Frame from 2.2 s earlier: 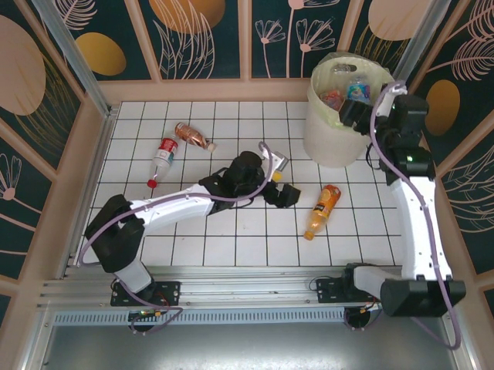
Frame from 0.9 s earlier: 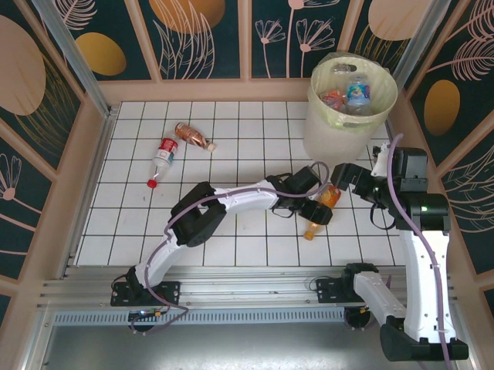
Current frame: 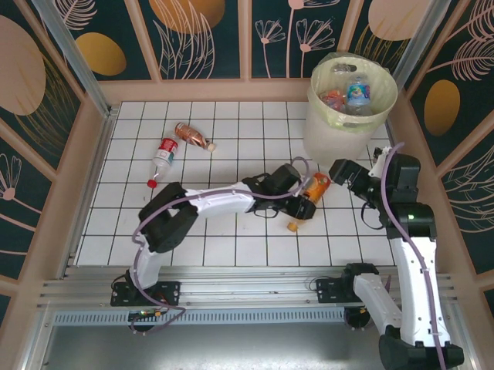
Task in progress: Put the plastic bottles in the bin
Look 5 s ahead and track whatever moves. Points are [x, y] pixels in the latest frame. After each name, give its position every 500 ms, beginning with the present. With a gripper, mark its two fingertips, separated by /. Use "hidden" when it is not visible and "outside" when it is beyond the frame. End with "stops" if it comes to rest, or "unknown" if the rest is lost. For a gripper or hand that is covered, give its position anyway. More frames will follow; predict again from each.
orange drink bottle: [310, 200] [304, 185] [306, 180] [311, 161] [330, 121] [357, 106] [383, 90] [390, 85] [389, 84] [381, 86] [381, 83]
robot's left gripper: [301, 207]/[312, 212] [298, 193]/[308, 198] [301, 189]/[310, 195] [296, 176]/[313, 188] [284, 160]/[303, 177] [280, 163]/[298, 180] [279, 164]/[298, 181] [278, 166]/[297, 183] [278, 167]/[296, 184] [277, 167]/[295, 184] [274, 171]/[292, 187]
robot's right gripper: [335, 167]/[359, 180] [316, 155]/[334, 166] [306, 155]/[318, 161] [311, 139]/[322, 144] [341, 79]/[357, 84] [382, 53]/[403, 61] [384, 61]/[406, 67] [381, 67]/[402, 71] [374, 57]/[402, 62] [385, 51]/[409, 61] [393, 53]/[407, 63]

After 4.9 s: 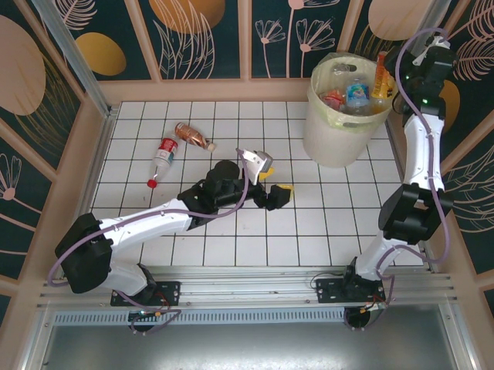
orange drink bottle: [382, 83] [376, 84] [369, 85] [370, 91] [377, 88] [380, 84] stops
brown bottle with cream cap: [194, 136] [194, 136] [194, 136] [194, 136] [194, 136] [194, 136] [194, 136] [194, 136] [194, 136] [194, 136] [216, 143]
robot's left gripper: [274, 171]/[292, 188] [273, 169]/[291, 186] [272, 169]/[291, 186] [272, 169]/[291, 186] [269, 162]/[289, 177] [235, 141]/[258, 147] [190, 144]/[212, 136] [187, 141]/[206, 128] [190, 142]/[206, 130] [194, 142]/[205, 135] [214, 149]/[224, 146]
robot's right gripper: [394, 52]/[408, 63] [381, 56]/[391, 63] [365, 55]/[375, 60] [343, 65]/[352, 68] [345, 65]/[355, 68] [335, 70]/[348, 72] [275, 126]/[288, 122] [253, 155]/[268, 149] [253, 158]/[269, 152] [255, 157]/[271, 152] [258, 151]/[276, 152]

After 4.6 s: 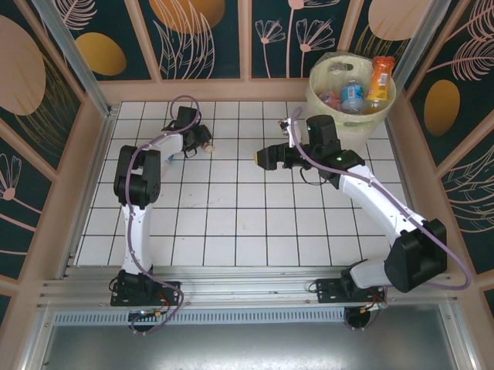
brown bottle with cream cap: [194, 136] [222, 144] [246, 151] [261, 154] [267, 152] [277, 138] [300, 109] [321, 84] [324, 81] stops
robot's left gripper: [195, 142]/[205, 136] [218, 149]/[228, 147] [254, 160]/[262, 162] [262, 159]/[271, 162] [262, 159]/[274, 164] [261, 147]/[275, 156] [258, 137]/[271, 150] [246, 131]/[263, 146] [208, 126]/[231, 132] [164, 145]/[190, 141] [151, 158]/[177, 152]
robot's right gripper: [256, 157]/[272, 152] [258, 149]/[276, 151] [254, 143]/[270, 147] [260, 140]/[272, 144] [264, 139]/[274, 142] [276, 125]/[286, 127] [295, 95]/[308, 94] [336, 54]/[353, 56] [344, 44]/[360, 47] [332, 47]/[346, 51] [324, 72]/[337, 77]

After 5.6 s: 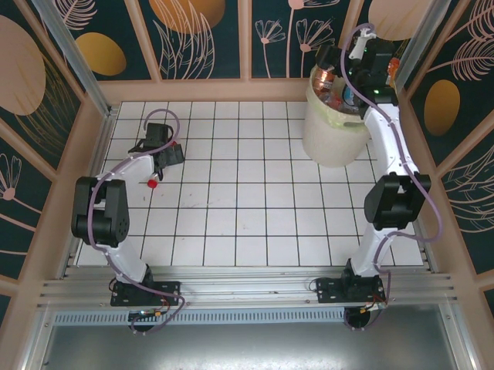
clear bottle with red label and cap: [163, 160] [164, 158] [165, 156] [205, 143] [237, 138] [262, 141] [266, 143] [268, 143] [296, 126] [337, 96] [358, 66]
robot's left gripper: [150, 159]/[175, 154] [148, 158]/[171, 154] [158, 161]/[173, 159] [198, 146]/[209, 143] [245, 140]/[252, 140] [262, 143]/[269, 144] [268, 146]/[275, 146] [263, 143]/[276, 147] [249, 130]/[266, 145] [227, 116]/[248, 138] [221, 119]/[243, 142]
robot's right gripper: [323, 49]/[347, 56] [319, 74]/[342, 76] [300, 107]/[321, 108] [279, 121]/[295, 126] [265, 122]/[280, 128] [261, 126]/[276, 131] [263, 125]/[272, 128] [264, 123]/[273, 126] [295, 113]/[306, 114] [338, 77]/[355, 79] [360, 50]/[380, 54]

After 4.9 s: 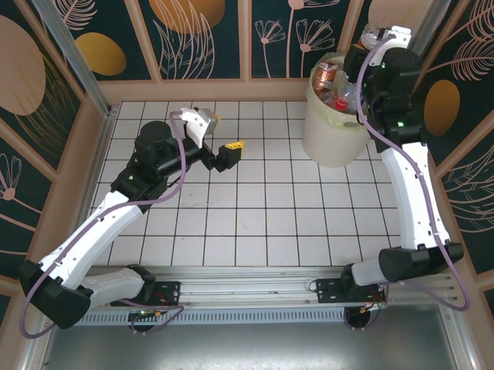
clear bottle with red label and cap: [358, 66] [359, 67] [359, 69] [356, 73] [351, 84] [345, 97] [344, 99] [343, 97] stops
robot's right gripper: [358, 48]/[378, 52] [367, 54]/[387, 57] [358, 62]/[378, 63] [360, 59]/[382, 58] [339, 60]/[370, 59] [359, 52]/[384, 57] [341, 92]/[354, 94] [319, 99]/[330, 102] [330, 73]/[341, 76] [325, 75]/[333, 77] [324, 65]/[331, 68]

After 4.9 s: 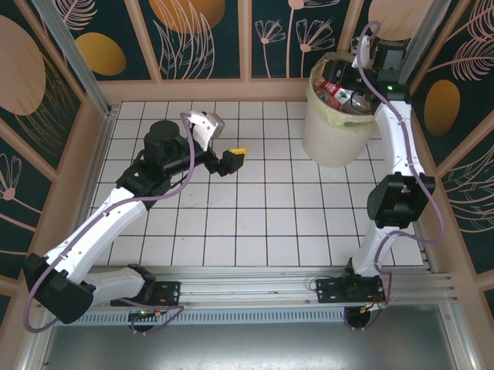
orange drink bottle: hidden [385, 84] [386, 84] [388, 84] [391, 85] [394, 85] hidden [395, 86] stops
brown bottle with cream cap: [323, 78] [324, 79] [324, 79] hidden hidden [335, 78] stops
clear bottle with red label and cap: [344, 95] [344, 90] [344, 91] [349, 91] [352, 90] [356, 90] stops
white bin with yellow-green liner: [347, 109] [347, 109] [348, 110] [351, 110] [354, 110] [357, 110] stops
robot's left gripper: [225, 127]/[246, 149] [225, 127]/[246, 149] [225, 127]/[246, 149] [225, 128]/[246, 150] [225, 128]/[246, 150] [223, 129]/[243, 151] [219, 126]/[242, 146] [196, 111]/[225, 123] [172, 119]/[202, 125] [154, 150]/[185, 151] [123, 172]/[153, 164]
robot's right gripper: [322, 69]/[330, 71] [332, 65]/[341, 68] [322, 69]/[342, 70] [334, 71]/[353, 72] [336, 65]/[359, 70] [367, 60]/[392, 67] [357, 75]/[381, 82] [308, 94]/[338, 90] [299, 130]/[328, 125] [312, 154]/[340, 156] [336, 170]/[363, 177]

